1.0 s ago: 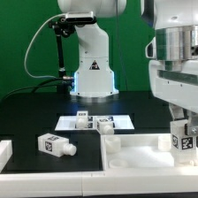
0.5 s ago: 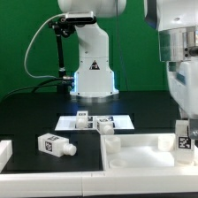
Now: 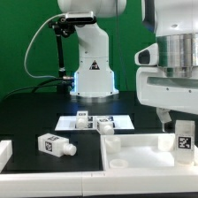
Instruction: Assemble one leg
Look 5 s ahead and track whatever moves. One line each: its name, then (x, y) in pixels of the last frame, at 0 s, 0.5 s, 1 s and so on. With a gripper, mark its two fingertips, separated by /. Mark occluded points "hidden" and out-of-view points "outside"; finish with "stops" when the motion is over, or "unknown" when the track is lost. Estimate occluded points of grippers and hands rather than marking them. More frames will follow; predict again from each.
gripper: (173, 132)/outside (167, 133)/outside (178, 134)/(193, 137) (181, 134)/(184, 139) (180, 133)/(187, 141) (177, 134)/outside (174, 133)/outside (184, 134)/outside (193, 137)/outside (179, 135)/outside (168, 137)/outside

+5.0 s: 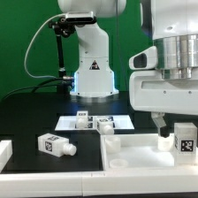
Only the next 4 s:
gripper: (168, 137)/outside (170, 134)/outside (178, 135)/(193, 139) (185, 135)/(187, 140) (182, 134)/(192, 143) (175, 135)/outside (168, 141)/outside (177, 142)/(194, 144) (181, 140)/(188, 145)

